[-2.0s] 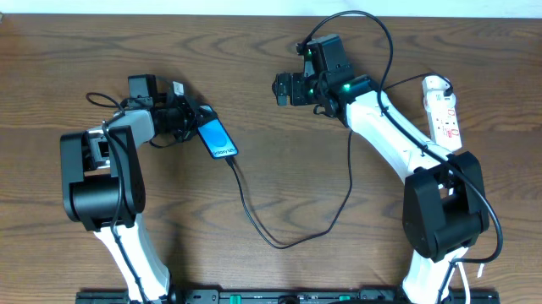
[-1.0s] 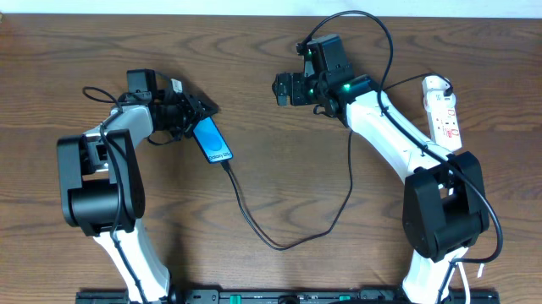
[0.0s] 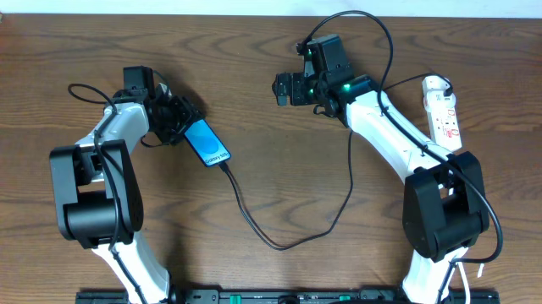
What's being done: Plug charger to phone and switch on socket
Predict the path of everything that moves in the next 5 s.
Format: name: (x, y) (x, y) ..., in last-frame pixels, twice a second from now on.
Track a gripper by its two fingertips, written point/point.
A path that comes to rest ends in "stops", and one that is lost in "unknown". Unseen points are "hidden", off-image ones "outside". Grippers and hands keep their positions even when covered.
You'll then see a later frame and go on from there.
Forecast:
robot's left gripper: (189, 130)/(202, 116) (184, 134)/(199, 120) (182, 135)/(198, 122) (169, 139)/(190, 128) (166, 99)/(201, 97) (160, 96)/(200, 94) stops
robot's right gripper: (274, 87)/(310, 85) (274, 87)/(310, 85) (274, 87)/(310, 85) (274, 87)/(310, 85) (274, 87)/(310, 85) (275, 91)/(311, 88) (280, 92)/(316, 91) (317, 69)/(356, 68) (408, 65)/(449, 76) (457, 82)/(497, 98) (439, 101)/(475, 115)

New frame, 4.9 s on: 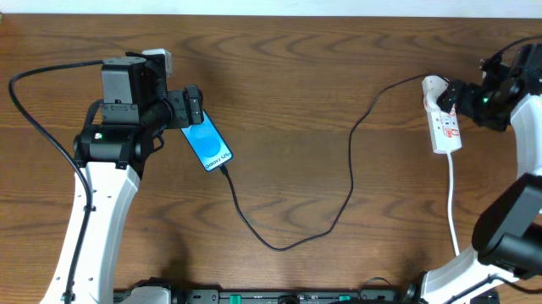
robot's right gripper: (441, 99)/(478, 113) (436, 101)/(471, 114) (434, 99)/(469, 111) (433, 94)/(468, 105) (425, 97)/(458, 105) (422, 96)/(455, 104) (422, 96)/(454, 104) (421, 96)/(454, 104) (418, 102)/(450, 110) stops

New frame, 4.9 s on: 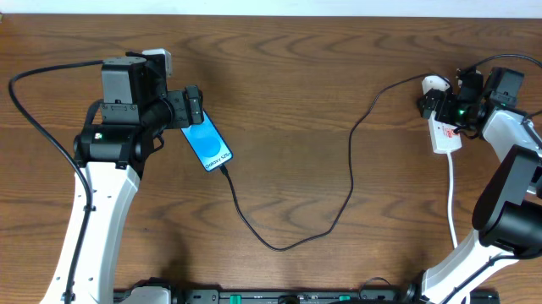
robot's left gripper: (159, 96)/(200, 94) (159, 96)/(200, 94) (159, 96)/(200, 94) (159, 96)/(200, 94) (159, 96)/(200, 94) (159, 96)/(200, 94) (159, 96)/(200, 94) (159, 96)/(200, 94) (157, 100)/(198, 99) (153, 112)/(195, 111) (148, 128)/(190, 127)
robot's right gripper: (418, 102)/(450, 111) (416, 101)/(448, 110) (415, 104)/(448, 113) (417, 112)/(452, 123) (438, 99)/(478, 114) (446, 98)/(488, 114) stops

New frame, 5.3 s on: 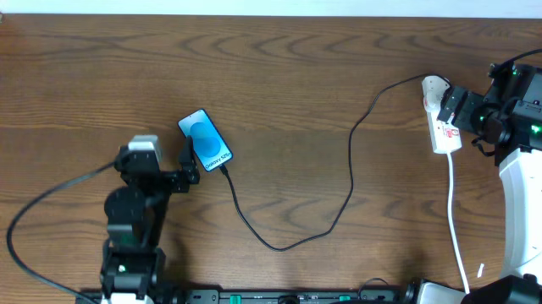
robot's left gripper: (146, 135)/(189, 136) (142, 157)/(185, 156) (140, 167)/(182, 166) (144, 173)/(185, 171) stops

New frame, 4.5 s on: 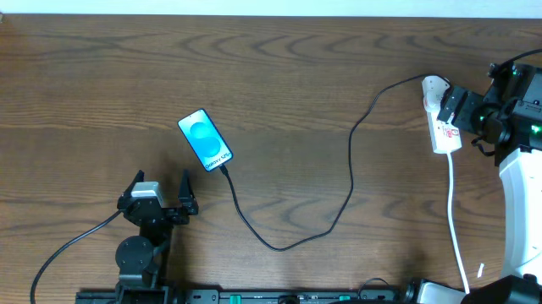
robot's right gripper: (445, 99)/(487, 115) (445, 99)/(487, 115) (445, 100)/(487, 116) (445, 100)/(487, 116) (444, 102)/(486, 118) (435, 118)/(477, 131) (415, 154)/(457, 165) (414, 167)/(457, 179) (412, 171)/(458, 179) (407, 171)/(456, 174) (400, 173)/(449, 172)

